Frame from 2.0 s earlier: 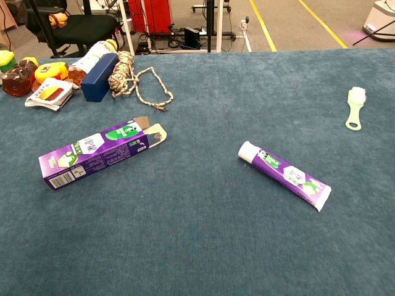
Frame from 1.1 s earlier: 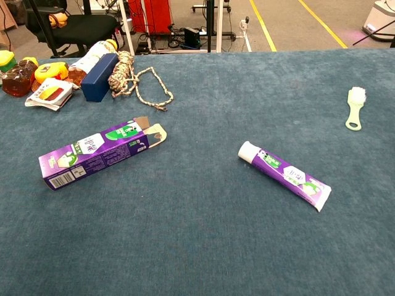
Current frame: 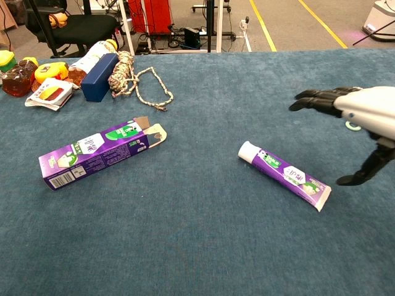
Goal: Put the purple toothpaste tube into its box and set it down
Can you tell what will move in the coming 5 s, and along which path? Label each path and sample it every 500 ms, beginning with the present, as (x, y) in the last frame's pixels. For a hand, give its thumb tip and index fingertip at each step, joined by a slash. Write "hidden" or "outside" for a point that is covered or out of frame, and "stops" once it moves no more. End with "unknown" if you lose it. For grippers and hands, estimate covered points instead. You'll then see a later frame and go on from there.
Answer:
purple toothpaste tube: (285, 175) (285, 175) (285, 173) (285, 165) (287, 162) (287, 162) (287, 162) (284, 160) (288, 151) (291, 146) (294, 143)
left robot hand: outside outside outside outside outside outside outside outside outside (43, 162)/(60, 94) (65, 166)/(77, 100)
right robot hand: (338, 182)/(290, 109) (296, 188)/(252, 121) (291, 192)/(249, 126) (297, 179)/(260, 116) (302, 179)/(264, 118) (302, 176)/(275, 133) (297, 177)/(280, 147) (288, 171)/(278, 148) (292, 164)/(282, 140) (296, 159)/(286, 134) (299, 157)/(288, 131)

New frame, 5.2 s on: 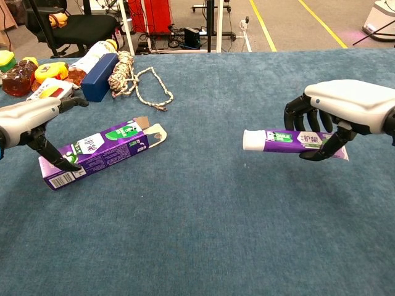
purple toothpaste tube: (295, 142) (295, 141) (293, 141) (294, 141) (291, 141) (276, 132) (264, 114) (263, 105) (264, 104) stops
purple toothpaste box: (96, 154) (98, 140) (97, 135) (97, 136) (102, 129) (123, 115) (144, 116) (146, 117) (147, 115) (152, 117) (160, 115)
left robot hand: (80, 168)/(88, 104) (80, 149)/(89, 87) (84, 152)/(104, 94) (88, 154)/(107, 111) (95, 144)/(108, 112) (116, 131)/(131, 97) (137, 131)/(155, 96) (139, 133)/(156, 98) (140, 133)/(156, 97) (145, 135)/(161, 99) (153, 134)/(169, 96)
right robot hand: (301, 156)/(289, 130) (300, 155)/(290, 130) (298, 155)/(287, 129) (300, 155)/(289, 129) (297, 154)/(285, 128) (282, 146)/(270, 119) (270, 128)/(258, 100) (268, 119)/(257, 93) (269, 117)/(258, 91) (269, 116)/(257, 91) (268, 116)/(256, 88)

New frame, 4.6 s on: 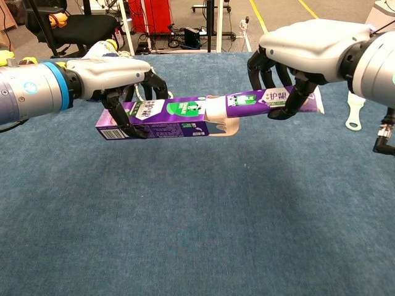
purple toothpaste tube: (263, 103) (264, 101) (263, 102) (264, 104) (266, 101) (261, 101) (248, 101) (224, 91) (205, 96) (182, 90) hidden
purple toothpaste box: (154, 118) (162, 114) (167, 111) (169, 109) (174, 110) (181, 113) (185, 114) (193, 114) (197, 108) (176, 95) (173, 108)
left robot hand: (147, 136)/(163, 100) (155, 134)/(170, 96) (160, 132)/(176, 93) (161, 130)/(179, 91) (166, 131)/(185, 92) (173, 132)/(192, 94) (180, 131)/(197, 95) (191, 130)/(205, 92) (195, 126)/(204, 80) (170, 114)/(189, 73) (163, 123)/(195, 77)
right robot hand: (268, 115)/(257, 90) (268, 116)/(256, 87) (267, 117)/(253, 87) (269, 118)/(254, 89) (271, 115)/(254, 89) (267, 116)/(247, 90) (258, 117)/(233, 89) (247, 99)/(218, 69) (254, 62)/(215, 15) (299, 38)/(285, 1) (330, 48)/(318, 0)

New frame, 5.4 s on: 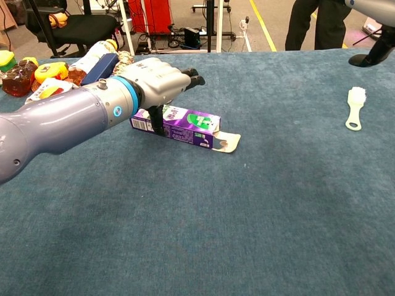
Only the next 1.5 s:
left robot hand: (162, 134)/(204, 83) (111, 111)/(147, 46) (42, 86)/(70, 12) outside
right robot hand: (350, 61)/(333, 0) (365, 60)/(357, 0) (385, 57)/(383, 0) outside

